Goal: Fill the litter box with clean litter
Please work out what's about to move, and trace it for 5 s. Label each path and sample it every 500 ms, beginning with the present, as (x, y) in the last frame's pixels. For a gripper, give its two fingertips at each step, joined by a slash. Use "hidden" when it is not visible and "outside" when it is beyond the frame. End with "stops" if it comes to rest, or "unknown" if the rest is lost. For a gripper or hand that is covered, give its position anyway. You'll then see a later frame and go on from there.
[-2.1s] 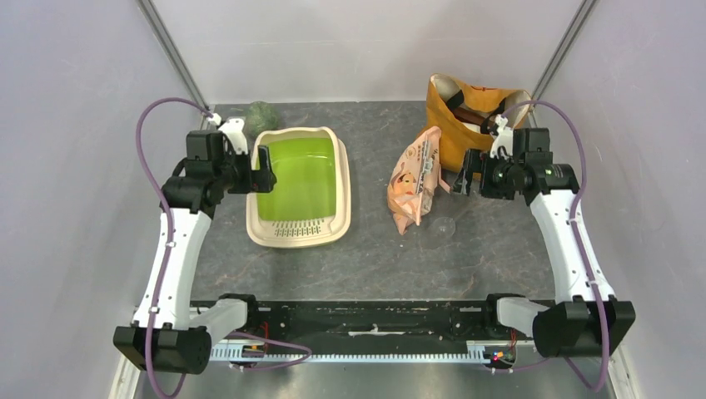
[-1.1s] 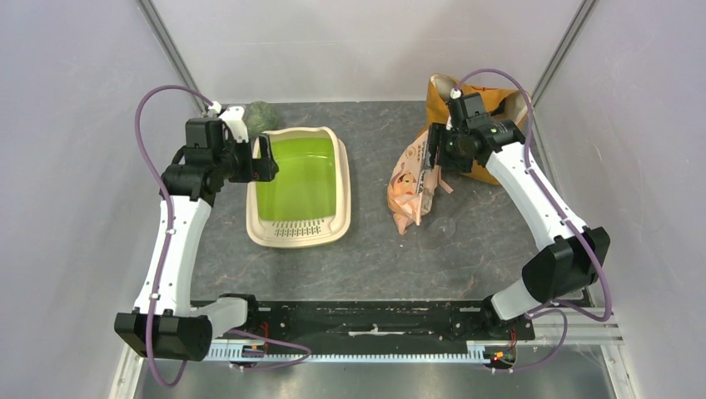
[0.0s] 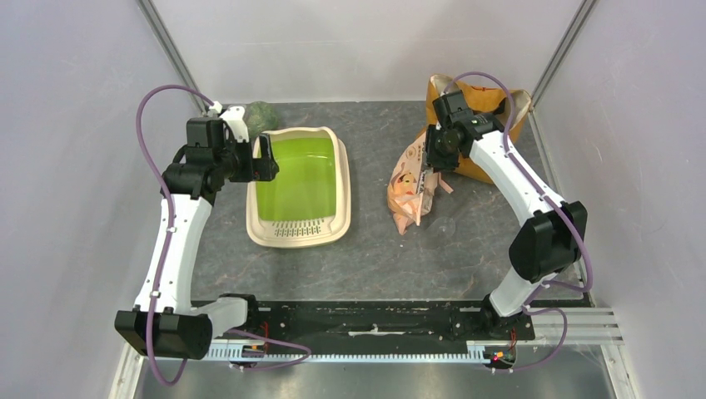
long bag clip: (422, 171) (423, 169) (406, 157) (369, 168) (359, 171) (355, 172) (354, 173) (352, 173) stops
robot's right gripper: (425, 168)/(435, 170) (431, 167)/(431, 167) (418, 156)/(418, 156) (374, 171)/(374, 171) (367, 172)/(367, 172) (362, 172)/(362, 172) (361, 175)/(361, 175) (359, 174)/(359, 174) (360, 176)/(360, 176) (357, 175)/(357, 175) (354, 175)/(354, 175)

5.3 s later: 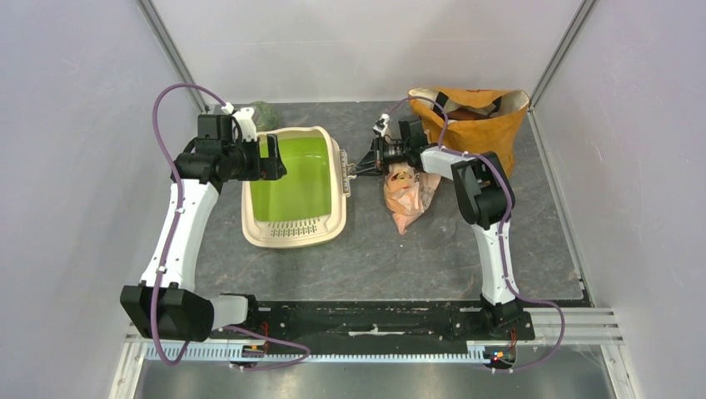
long bag clip: (346, 173) (346, 173) (346, 173) (346, 173) (346, 173) (346, 173) (346, 173) (347, 174) (350, 178) (354, 182) (368, 184)
robot's left gripper: (255, 171)/(285, 170) (255, 171)/(285, 170) (255, 171)/(285, 170) (257, 162)/(286, 163) (303, 153)/(329, 166) (304, 156)/(330, 169) (304, 156)/(330, 170) (304, 156)/(330, 170) (304, 156)/(330, 170) (304, 156)/(330, 170) (329, 137)/(353, 152)
robot's right gripper: (352, 175)/(352, 175) (349, 174)/(353, 179) (351, 173)/(364, 183) (372, 163)/(387, 164) (451, 191)/(460, 193) (440, 186)/(457, 198) (468, 159)/(495, 165) (456, 198)/(483, 187) (438, 199)/(458, 181) (448, 171)/(448, 171) (438, 165)/(438, 165)

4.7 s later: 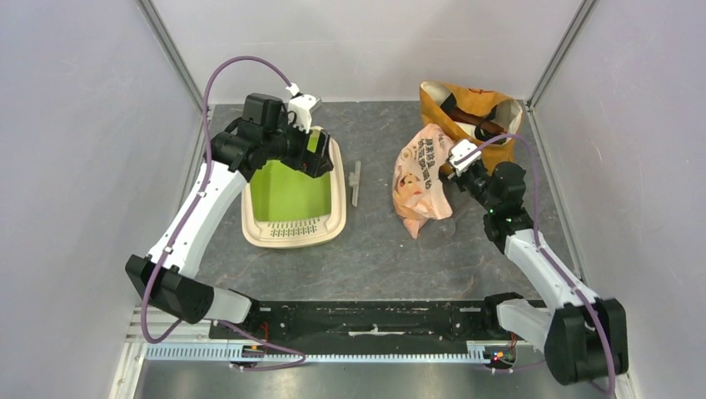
long bag clip: (355, 183) (375, 185) stops
pink cat litter bag: (421, 180) (421, 183) (422, 183) (422, 183) (421, 185) (420, 193) (418, 202) (418, 203) (422, 213) (417, 210) (414, 209)
clear plastic scoop: (445, 224) (445, 224) (445, 224) (445, 224) (445, 224) (445, 224) (445, 224) (445, 224) (445, 224) (455, 230) (460, 233)
robot's left gripper: (307, 153)/(332, 166) (332, 138)/(355, 152) (327, 149)/(350, 163) (323, 146)/(348, 160) (323, 147)/(347, 162) (337, 135)/(358, 153) (376, 127)/(379, 157) (418, 137)/(408, 171) (420, 179)/(420, 179) (408, 176)/(408, 176) (405, 171)/(405, 171)
robot's right gripper: (447, 158)/(447, 158) (438, 166)/(438, 166) (453, 151)/(481, 148) (436, 171)/(459, 185) (433, 159)/(433, 159) (422, 174)/(422, 174) (421, 183)/(421, 183) (423, 183)/(423, 183) (428, 186)/(428, 186) (447, 192)/(461, 168) (446, 216)/(459, 198)

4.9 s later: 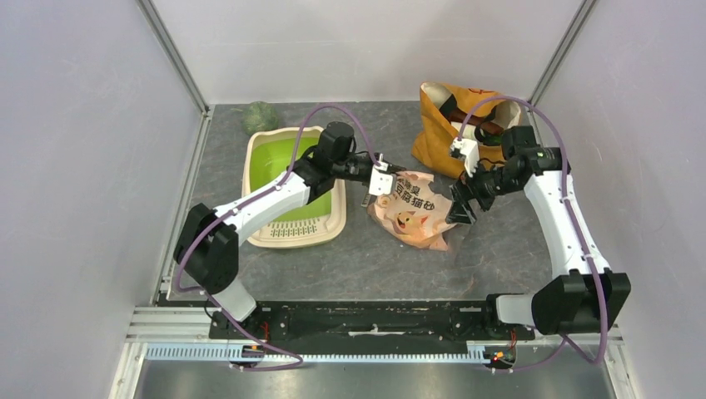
pink cat litter bag: (415, 209) (411, 210) (404, 212) (402, 212) (403, 214) (403, 214) (402, 213) (399, 208) stops
robot's left gripper: (405, 171)/(405, 171) (402, 171)/(402, 171) (385, 193)/(385, 193) (378, 207)/(378, 207) (375, 214)/(375, 214) (375, 213)/(375, 213) (378, 207)/(378, 207) (378, 150)/(373, 179) (415, 202)/(400, 222) (426, 207)/(413, 225) (417, 204)/(408, 219)
robot's right gripper: (447, 219)/(460, 199) (451, 206)/(451, 206) (444, 200)/(444, 200) (441, 214)/(448, 194) (432, 199)/(439, 186) (422, 209)/(427, 197) (420, 208)/(421, 207) (419, 202)/(419, 202) stops

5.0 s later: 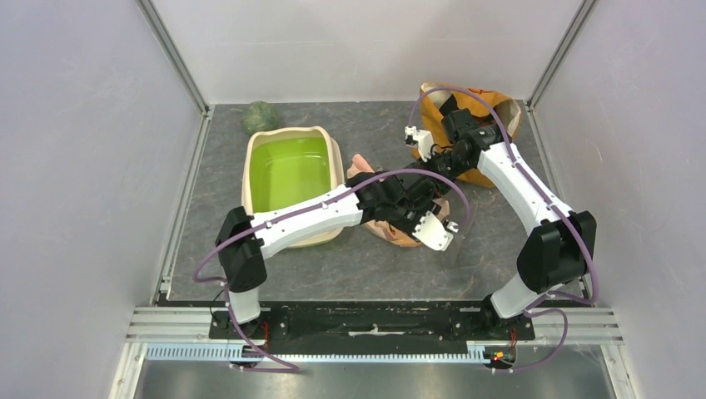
robot's left gripper: (417, 205)/(408, 219) (411, 215)/(411, 215) (404, 214)/(404, 214) (416, 185)/(405, 212) (402, 165)/(397, 199) (388, 150)/(386, 183) (404, 144)/(394, 172) (399, 162)/(393, 176) (391, 173)/(391, 173) (382, 184)/(382, 184) (379, 214)/(379, 214)
robot's right gripper: (419, 201)/(419, 201) (419, 200)/(419, 200) (423, 189)/(423, 189) (420, 192)/(423, 190) (420, 188)/(430, 180) (434, 175)/(448, 163) (425, 179)/(435, 171) (419, 200)/(423, 197) (418, 194)/(418, 194) (414, 184)/(414, 184) (420, 191)/(435, 175)

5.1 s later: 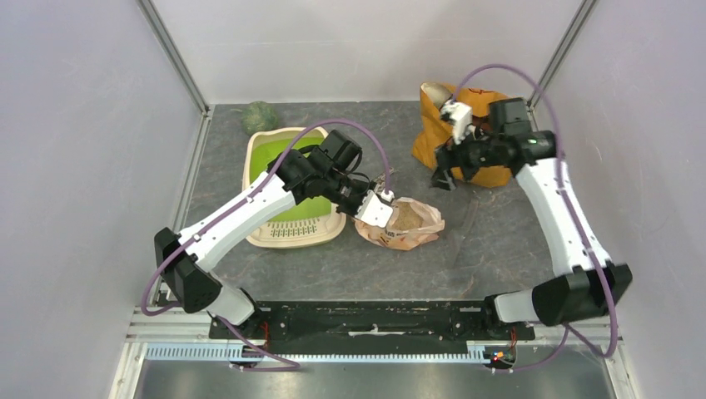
pink cat litter bag: (399, 222) (399, 221) (398, 220) (398, 220) (399, 220) (400, 216) (401, 212) (401, 208) (401, 201) (400, 198) (397, 194)
clear plastic scoop: (460, 233) (460, 233) (460, 233) (460, 233) (460, 225) (460, 191) (460, 157) (451, 153) (442, 159) (438, 164) (432, 157)
robot's left gripper: (379, 214)/(379, 214) (380, 213)/(380, 213) (381, 210)/(381, 210) (382, 210)/(382, 210) (382, 209)/(382, 209) (382, 209)/(382, 209) (384, 198)/(379, 211) (386, 184)/(379, 207) (387, 167)/(382, 193) (384, 150)/(384, 176) (381, 102)/(393, 124)
robot's right gripper: (428, 184)/(444, 166) (480, 223)/(484, 196) (479, 239)/(470, 212) (473, 239)/(464, 214) (477, 237)/(474, 225) (484, 221)/(484, 216) (465, 173)/(467, 168) (453, 174)/(455, 170) (447, 180)/(449, 176) (441, 187)/(443, 184) (432, 179)/(434, 174)

